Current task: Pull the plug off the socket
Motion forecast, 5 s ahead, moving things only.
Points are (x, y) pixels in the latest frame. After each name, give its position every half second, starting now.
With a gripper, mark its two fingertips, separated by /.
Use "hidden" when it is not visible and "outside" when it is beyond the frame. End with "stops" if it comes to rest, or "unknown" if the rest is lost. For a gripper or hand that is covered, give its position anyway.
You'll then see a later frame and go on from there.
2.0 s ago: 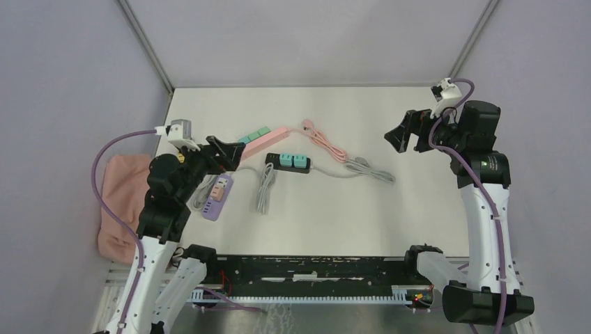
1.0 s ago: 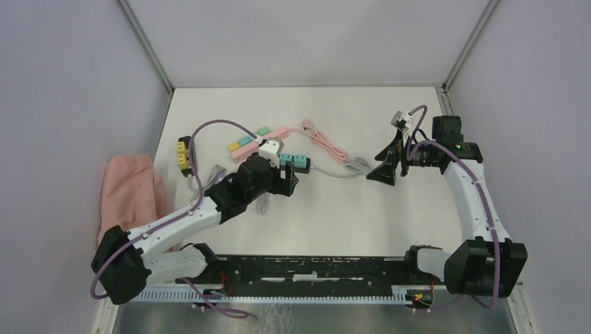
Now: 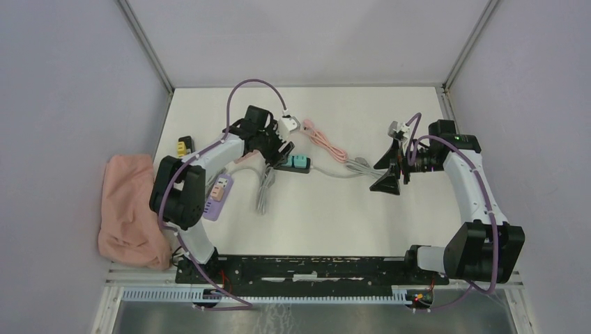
black power strip: (288, 163) (297, 171) (307, 179) (314, 188) (319, 198) (323, 206) (323, 206) (323, 206) (323, 206) (329, 216) (331, 218)
teal plug adapter: (300, 161) (311, 167) (321, 173) (328, 180) (333, 190) (336, 197) (336, 197) (336, 197) (337, 197) (344, 209) (345, 211)
teal plug adapter: (286, 161) (297, 168) (309, 175) (316, 185) (320, 195) (323, 203) (323, 203) (323, 203) (324, 203) (330, 213) (331, 215)
black strip's bundled grey cord: (369, 170) (379, 170) (388, 170) (393, 170) (393, 170) (393, 170) (393, 170) (393, 170) (393, 170) (393, 171) hidden
robot's left gripper: (277, 148)/(287, 163) (285, 155)/(290, 166) (298, 163)/(301, 168) (314, 190)/(317, 195) (321, 201)/(326, 207) (311, 190)/(326, 210) (298, 203)/(312, 223) (303, 203)/(316, 220) (309, 207)/(316, 218) (315, 213)/(319, 226) (316, 214)/(320, 228)
robot's right gripper: (370, 187)/(374, 167) (370, 186)/(374, 167) (370, 186)/(374, 167) (370, 186)/(375, 166) (370, 185)/(375, 164) (371, 185)/(375, 163) (370, 188)/(375, 166) (370, 188)/(375, 165) (370, 190)/(374, 167) (361, 209)/(354, 187) (351, 214)/(346, 197)

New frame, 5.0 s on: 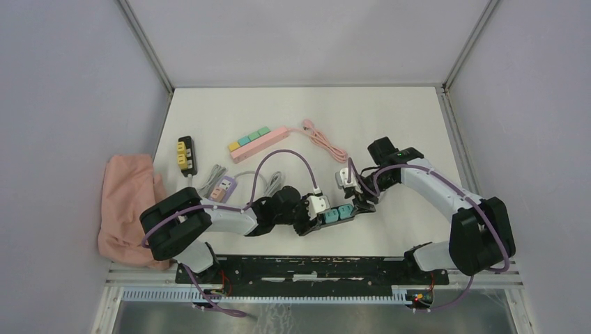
teal plug adapter: (345, 211) (345, 212) (344, 212) (345, 212) (345, 212) (347, 214) (349, 210) (356, 195) (365, 173) (371, 151) (372, 135)
robot's left gripper: (316, 214)/(320, 228) (316, 214)/(320, 228) (316, 214)/(320, 228) (316, 214)/(320, 228) (317, 214)/(321, 227) (317, 215)/(320, 228) (316, 215)/(320, 229) (316, 215)/(320, 228) (309, 205)/(319, 228) (306, 193)/(320, 216) (310, 188)/(323, 209)
robot's right gripper: (351, 214)/(345, 198) (350, 214)/(345, 200) (345, 216)/(342, 208) (346, 216)/(343, 209) (346, 213)/(345, 206) (344, 215)/(342, 208) (349, 215)/(346, 208) (355, 201)/(354, 194) (364, 170)/(366, 166) (374, 145)/(378, 144) (376, 124)/(380, 126)

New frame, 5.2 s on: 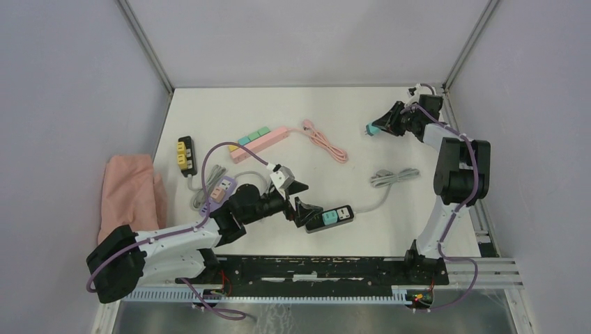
robot's left gripper: (309, 187)/(322, 208) (309, 187)/(322, 207) (307, 188)/(320, 208) (304, 192)/(317, 213) (304, 198)/(315, 219) (301, 197)/(312, 219) (300, 197)/(312, 218) (299, 197)/(312, 218) (300, 198)/(313, 219) (299, 200)/(312, 221) (301, 203)/(312, 223)
robot's right gripper: (375, 124)/(379, 127) (372, 123)/(381, 130) (381, 123)/(394, 126) (379, 128)/(391, 120) (359, 176)/(362, 152) (353, 209)/(347, 181) (351, 221)/(341, 194) (349, 223)/(338, 197) (340, 225)/(330, 202) (335, 225)/(328, 207) (332, 222)/(329, 213)

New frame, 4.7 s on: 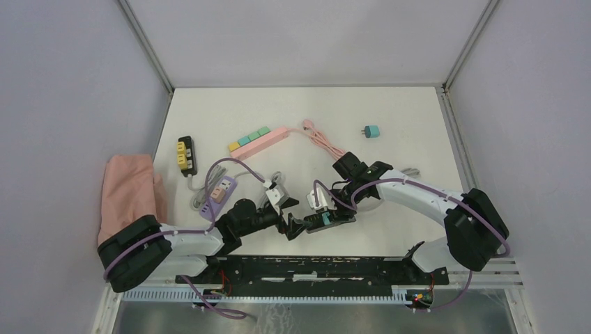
teal plug adapter: (328, 218) (328, 218) (328, 218) (328, 218) (329, 218) (330, 218) (331, 217) (333, 216) (333, 215) (334, 214) (337, 207)
robot's left gripper: (299, 202)/(312, 222) (303, 207)/(313, 227) (308, 213)/(317, 235) (313, 214)/(321, 233) (316, 216)/(322, 229) (318, 217)/(323, 230) stops

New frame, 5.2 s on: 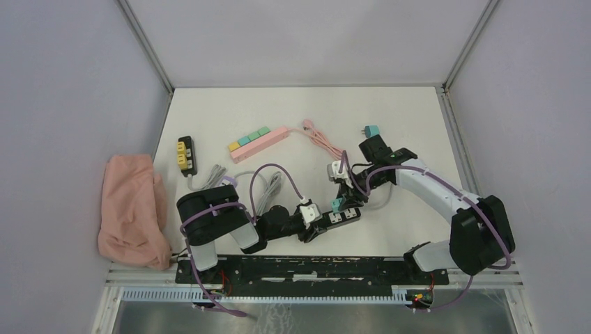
teal plug adapter: (339, 203) (351, 181) (375, 151) (383, 144) (385, 130) (385, 139) (386, 136) stops
robot's left gripper: (321, 215)/(327, 229) (315, 209)/(326, 229) (315, 187)/(331, 207) (299, 177)/(317, 195) (279, 160)/(300, 171) (279, 153)/(298, 159) (278, 154)/(297, 161) (275, 155)/(294, 162) (274, 158)/(293, 164) (267, 162)/(288, 169) (255, 147)/(279, 156)
robot's right gripper: (337, 209)/(336, 202) (348, 180)/(350, 174) (378, 150)/(381, 146) (384, 145)/(387, 143) (386, 129)/(390, 128) (386, 135)/(390, 136) (388, 135)/(393, 138) (388, 126)/(393, 129) (384, 130)/(402, 138) (393, 119)/(414, 118) (382, 129)/(396, 121)

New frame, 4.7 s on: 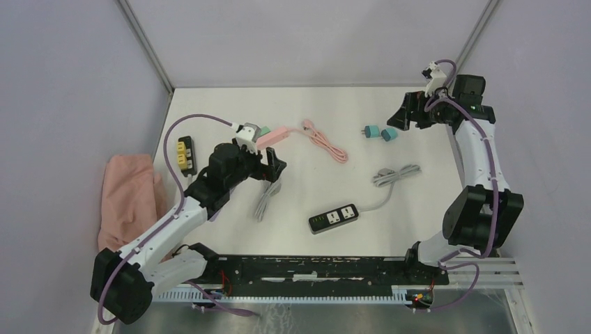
black power strip: (333, 219) (333, 219) (333, 219) (333, 219) (333, 219) (333, 219) (333, 219) (333, 219) (333, 219) (338, 202) (357, 167)
robot's left gripper: (263, 156)/(285, 163) (251, 140)/(276, 151) (244, 137)/(268, 150) (243, 136)/(265, 149) (250, 150)/(271, 163) stops
robot's right gripper: (389, 122)/(408, 117) (379, 138)/(388, 130) (377, 149)/(382, 139) (377, 151)/(381, 141) (358, 191)/(357, 169) (349, 224)/(338, 199) (343, 234)/(329, 211) (338, 233)/(325, 212) (335, 227)/(329, 214) (335, 212)/(332, 199) (352, 172)/(356, 162)

